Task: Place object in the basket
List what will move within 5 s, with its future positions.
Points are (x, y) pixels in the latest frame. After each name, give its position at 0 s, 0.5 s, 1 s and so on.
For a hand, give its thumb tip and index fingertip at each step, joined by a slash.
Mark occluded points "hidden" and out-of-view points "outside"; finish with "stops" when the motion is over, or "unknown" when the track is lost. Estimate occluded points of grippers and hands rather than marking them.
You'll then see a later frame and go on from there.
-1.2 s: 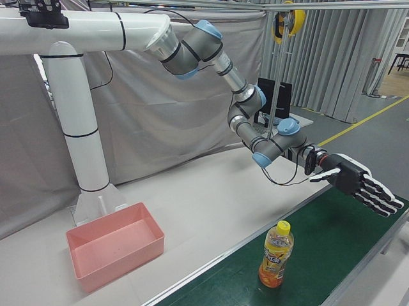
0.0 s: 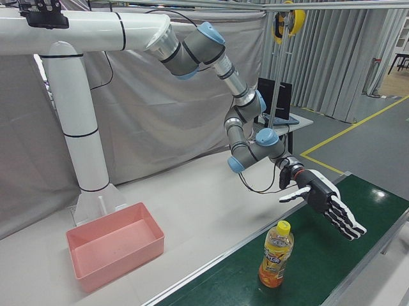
yellow-capped drink bottle: (276, 256) (276, 256) (276, 256) (276, 256) (275, 257) (268, 253) (260, 250) (240, 243) (184, 230) (129, 217) (117, 218)
five-fingered robot hand: (280, 200)/(366, 231) (259, 215)/(346, 253) (250, 222)/(336, 266) (241, 229)/(326, 279) (236, 232)/(326, 288) (238, 234)/(298, 272) (239, 237)/(271, 255) (227, 234)/(234, 240) (172, 218)/(172, 227) (118, 202)/(110, 214) (106, 201)/(96, 218)

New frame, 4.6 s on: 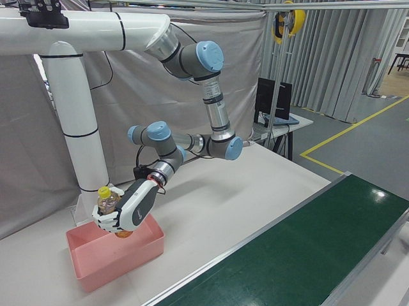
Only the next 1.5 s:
yellow-capped drink bottle: (115, 214) (118, 219) (122, 223) (124, 226)
five-fingered robot hand: (104, 198)/(95, 211) (107, 202)/(97, 221) (110, 206)/(99, 230) (112, 209)/(101, 238)

